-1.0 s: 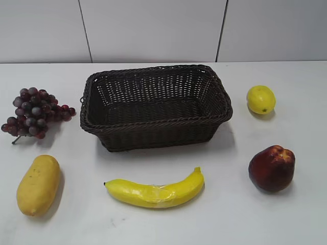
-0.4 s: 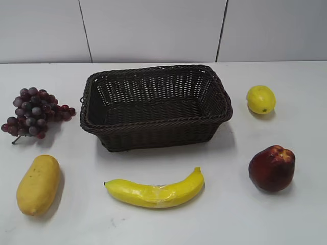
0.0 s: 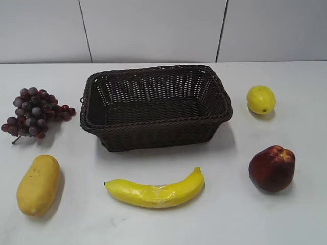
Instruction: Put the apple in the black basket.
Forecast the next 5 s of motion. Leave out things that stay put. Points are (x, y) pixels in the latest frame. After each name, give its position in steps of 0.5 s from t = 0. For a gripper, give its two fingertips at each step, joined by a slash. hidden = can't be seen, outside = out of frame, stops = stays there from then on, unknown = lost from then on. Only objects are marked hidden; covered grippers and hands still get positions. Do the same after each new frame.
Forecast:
dark red apple: (272, 168) (272, 168) (272, 168) (272, 168) (270, 168) (270, 130) (241, 69) (195, 68) (184, 94) (180, 103) (180, 103)
robot's right gripper: outside outside (304, 139)/outside (268, 156)/(298, 154) (258, 160)/(285, 157) (262, 126)/(290, 121) (230, 37)/(257, 33) (171, 72)/(192, 64) (167, 99)/(188, 90) (173, 51)/(197, 40) outside

